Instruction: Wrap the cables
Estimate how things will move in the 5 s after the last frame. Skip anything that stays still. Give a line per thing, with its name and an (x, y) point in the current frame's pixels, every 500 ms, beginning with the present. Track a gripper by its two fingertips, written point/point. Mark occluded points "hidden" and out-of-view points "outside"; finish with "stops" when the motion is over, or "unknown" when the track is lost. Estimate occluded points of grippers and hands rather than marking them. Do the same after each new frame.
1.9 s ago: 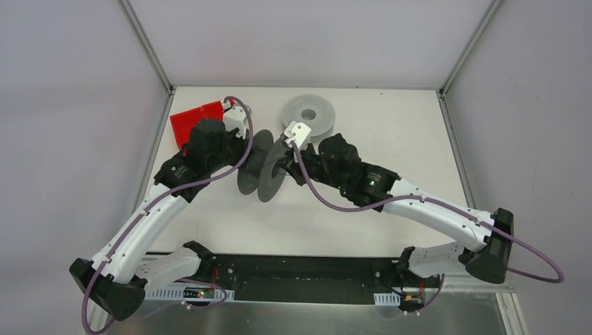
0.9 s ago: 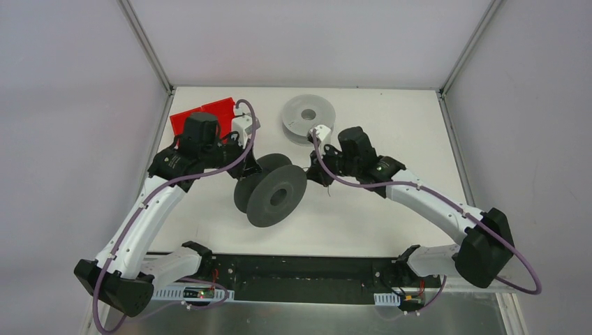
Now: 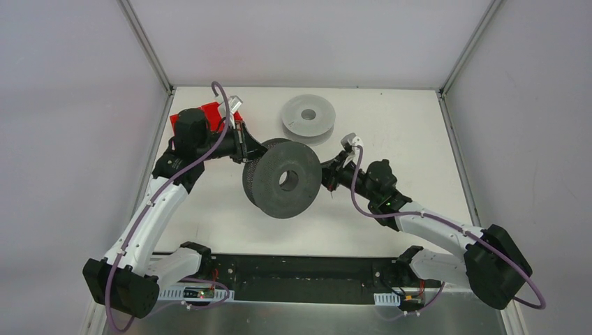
dark grey spool: (282, 178) (282, 167) (283, 159) (284, 151) (285, 149) (287, 153) (279, 169) (275, 182) stops
robot's left gripper: (271, 150)/(272, 150) (267, 139)/(268, 139) (265, 135)/(266, 135) (263, 131)/(263, 131) (262, 127)/(262, 127) (270, 129)/(270, 129) (272, 138)/(272, 138) (271, 154)/(271, 154) stops
robot's right gripper: (307, 168)/(307, 168) (310, 162)/(310, 162) (309, 160)/(310, 159) (310, 159)/(311, 159) (311, 160)/(312, 160) (320, 159)/(323, 158) (344, 160)/(350, 158) (311, 145)/(316, 138) (250, 170)/(254, 160) (238, 161)/(242, 155) (242, 157)/(242, 156)

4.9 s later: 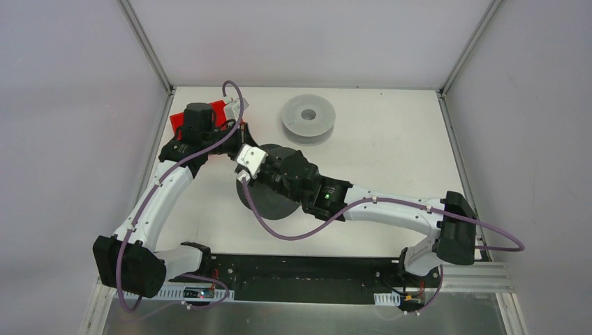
dark grey spool: (271, 181) (271, 182) (271, 183) (272, 184) (272, 184) (276, 175) (283, 153) (284, 141) (282, 136) (281, 137) (290, 149)
robot's left gripper: (267, 153)/(268, 154) (268, 154)/(268, 155) (268, 156)/(268, 156) (267, 155)/(268, 155) (267, 156)/(268, 156) (268, 148)/(269, 148) (267, 130)/(267, 129) (263, 125)/(263, 125) (259, 123)/(259, 122) (256, 125)/(256, 125) (269, 138)/(269, 137)
robot's right gripper: (242, 156)/(242, 156) (240, 159)/(243, 154) (238, 157)/(240, 154) (241, 154)/(241, 154) (271, 135)/(271, 135) (317, 150)/(317, 150) (321, 159)/(321, 159) (305, 166)/(305, 166) (292, 155)/(292, 155) (291, 152)/(291, 152) (304, 166)/(304, 166)

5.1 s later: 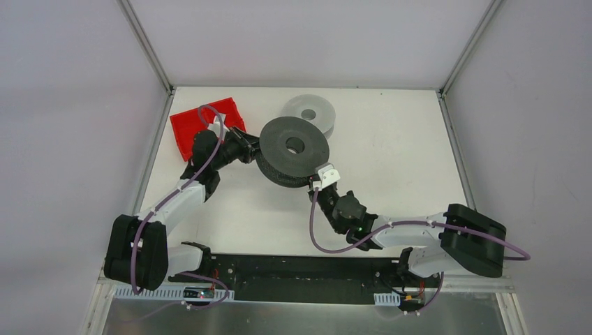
dark grey spool: (292, 152) (294, 149) (295, 151) (296, 159) (295, 170) (291, 177) (290, 179) (290, 181) (290, 183) stops
thin dark cable: hidden hidden hidden hidden hidden (293, 142) (289, 143) (282, 151) (274, 159) (267, 166) (260, 174)
robot's left gripper: (272, 140)/(272, 140) (273, 138)/(274, 138) (274, 138)/(275, 138) (279, 145)/(279, 145) (282, 154)/(282, 154) (279, 161)/(280, 160) (275, 164)/(277, 163) (271, 166)/(275, 165) (265, 165)/(270, 163) (261, 162)/(266, 161) (242, 160)/(243, 160)
robot's right gripper: (305, 168)/(305, 168) (313, 168)/(314, 167) (323, 166)/(325, 166) (329, 182)/(331, 181) (328, 184)/(330, 183) (329, 182)/(332, 181) (332, 176)/(335, 176) (323, 174)/(329, 173) stops

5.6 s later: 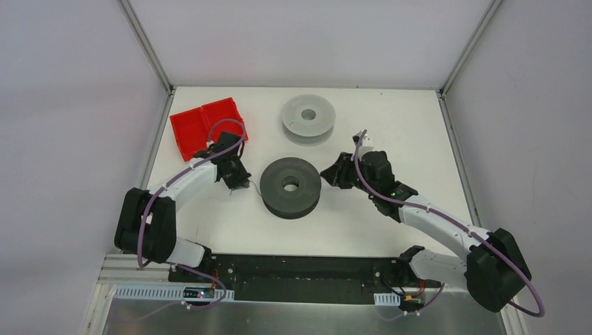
thin dark cable: (252, 183) (248, 179) (254, 171) (256, 170) (254, 172) (252, 177) hidden hidden hidden hidden hidden
robot's left gripper: (247, 184)/(247, 184) (251, 181)/(251, 181) (270, 167)/(271, 167) (282, 165)/(283, 165) (287, 163)/(288, 163) (237, 147)/(245, 143) (248, 174)/(255, 165) (254, 179)/(260, 170) (259, 180)/(260, 178) (270, 167)/(270, 166) (287, 161)/(288, 161)
robot's right gripper: (321, 173)/(327, 173) (326, 170)/(332, 170) (329, 171)/(335, 171) (329, 172)/(336, 171) (328, 174)/(334, 174) (319, 164)/(326, 164) (311, 170)/(318, 169) (316, 171)/(324, 170) (318, 172)/(325, 171) (317, 171)/(326, 169) (316, 165)/(324, 158)

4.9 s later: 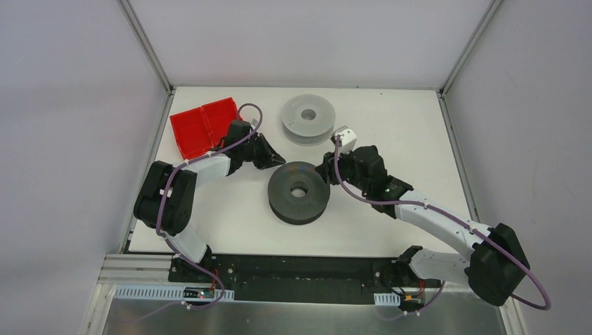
dark grey spool: (299, 192) (298, 194) (298, 195) (297, 196) (296, 197) (296, 198) (295, 199) (295, 200) stops
robot's left gripper: (285, 160)/(285, 160) (290, 163)/(291, 163) (291, 164)/(293, 163) (292, 161)/(293, 161) (298, 165)/(298, 165) (297, 167)/(298, 167) (297, 168)/(297, 168) (297, 168)/(297, 168) (296, 168)/(298, 168) (290, 157)/(294, 159) (277, 162)/(283, 163)
robot's right gripper: (316, 167)/(324, 162) (318, 156)/(322, 148) (319, 173)/(325, 169) (318, 186)/(323, 185) (321, 182)/(327, 181) (319, 163)/(322, 154) (300, 166)/(300, 155) (296, 166)/(296, 156) (295, 163)/(295, 163) (301, 166)/(301, 166) (307, 168)/(307, 168)

